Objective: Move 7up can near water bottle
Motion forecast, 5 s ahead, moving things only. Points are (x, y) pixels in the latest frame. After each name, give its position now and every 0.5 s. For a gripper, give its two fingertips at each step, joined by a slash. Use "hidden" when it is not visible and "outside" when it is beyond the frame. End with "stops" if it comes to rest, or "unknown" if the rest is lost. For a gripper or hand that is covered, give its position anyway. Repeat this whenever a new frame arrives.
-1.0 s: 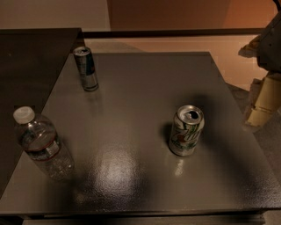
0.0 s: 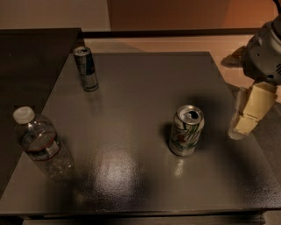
7up can: (186, 131) (186, 131) (186, 131) (185, 130) (182, 127) (173, 123) (154, 121) (133, 123) (116, 129) (105, 135) (100, 139)
robot gripper: (234, 136)/(221, 64) (221, 145)/(208, 73) (208, 153)/(194, 82) (195, 147)/(184, 97) (184, 138)/(179, 110) (175, 132)/(171, 104) (154, 130)/(153, 101) (133, 132)/(132, 102) (116, 138)/(115, 108) (105, 145)/(103, 114) (101, 153)/(97, 112)

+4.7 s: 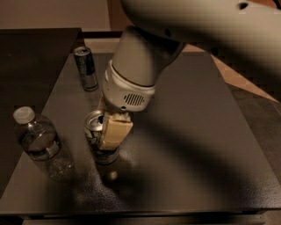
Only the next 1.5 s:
7up can: (102, 138) (100, 140) (98, 142) (96, 143)
robot gripper: (101, 148)/(99, 116) (101, 155)/(96, 111) (101, 163)/(94, 105) (101, 168)/(92, 102)

